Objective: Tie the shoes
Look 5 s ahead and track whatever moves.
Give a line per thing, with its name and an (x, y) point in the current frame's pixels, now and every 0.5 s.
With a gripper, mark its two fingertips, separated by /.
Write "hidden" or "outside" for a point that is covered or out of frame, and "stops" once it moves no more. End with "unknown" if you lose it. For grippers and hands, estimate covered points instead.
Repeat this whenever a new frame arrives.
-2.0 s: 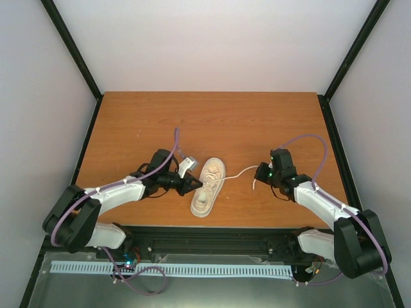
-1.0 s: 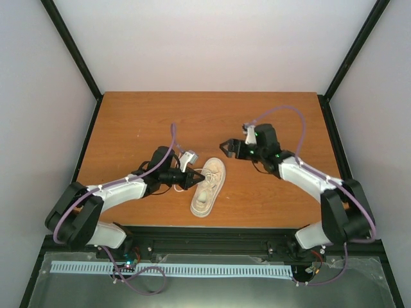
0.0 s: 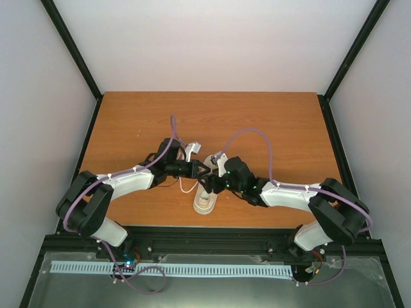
white shoelace: (200, 176) (200, 175) (200, 176) (200, 176) (200, 176) (201, 176) (204, 179) (207, 182) stops
robot's left gripper: (210, 170)/(210, 170) (210, 168)/(210, 168) (195, 163)/(205, 163) (172, 166)/(181, 165) (170, 167)/(176, 166) (179, 157)/(179, 157) (212, 183)/(212, 183) (218, 200)/(219, 202) (196, 171)/(206, 177) (201, 165)/(208, 165) (206, 166)/(208, 166)
robot's right gripper: (198, 179)/(212, 172) (204, 173)/(212, 170) (210, 170)/(210, 170) (210, 171)/(210, 171) (210, 171)/(210, 171) (209, 171)/(209, 171) stops

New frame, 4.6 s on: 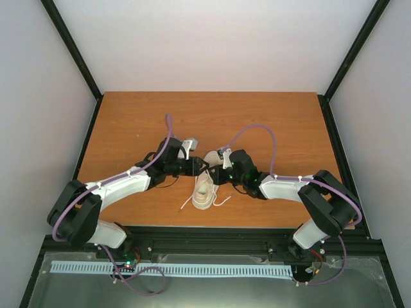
robot's left gripper: (202, 165)/(208, 165) (207, 165)/(207, 165) (205, 165)/(205, 165) (206, 166)/(206, 166) (206, 167)/(206, 167) (206, 167)/(207, 167) (206, 167)/(206, 167) (207, 169)/(208, 169) (201, 184)/(201, 184) (198, 186)/(198, 186) (188, 176)/(197, 177)
robot's right gripper: (206, 171)/(206, 171) (206, 171)/(206, 171) (207, 168)/(221, 163) (221, 186)/(238, 182) (215, 191)/(225, 188) (214, 185)/(215, 185) (221, 179)/(221, 179) (199, 196)/(199, 196) (215, 191)/(215, 191) (212, 174)/(212, 174) (209, 179)/(209, 179)

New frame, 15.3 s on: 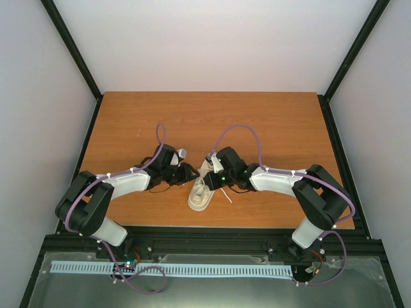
beige sneaker: (206, 182) (206, 182) (206, 182) (206, 182) (208, 183) (213, 186) stops
robot's left gripper: (194, 177)/(199, 175) (197, 178)/(201, 177) (197, 178)/(202, 177) (198, 178)/(202, 177) (201, 179)/(205, 177) (204, 188)/(208, 186) (202, 185)/(208, 184) (208, 185)/(210, 184) stops
robot's right gripper: (203, 182)/(203, 182) (203, 182)/(203, 182) (203, 182)/(203, 182) (203, 182)/(203, 182) (204, 182)/(204, 182) (211, 184)/(211, 184) (211, 185)/(211, 185) (210, 185)/(210, 185) (209, 184)/(209, 184) (206, 184)/(206, 184) (206, 183)/(206, 183)

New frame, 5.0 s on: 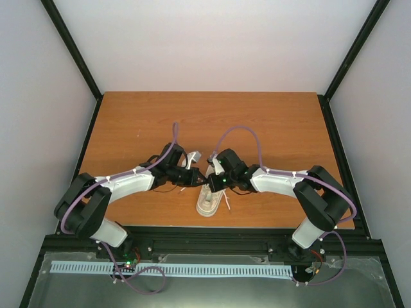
robot's left gripper: (207, 182)/(208, 182) (199, 172)/(204, 171) (197, 179)/(202, 177) (199, 179)/(203, 178) (201, 178)/(205, 177) (202, 179)/(205, 178) (204, 178)/(207, 177) (207, 178)/(207, 178) (205, 177)/(205, 177) (204, 177)/(204, 177) (202, 176)/(203, 176)
robot's right gripper: (206, 183)/(206, 183) (206, 183)/(206, 183) (206, 183)/(206, 183) (206, 183)/(206, 183) (206, 183)/(206, 183) (206, 183)/(206, 183) (206, 183)/(206, 183) (206, 183)/(206, 183) (208, 181)/(212, 180) (201, 183)/(208, 178) (197, 182)/(206, 175)

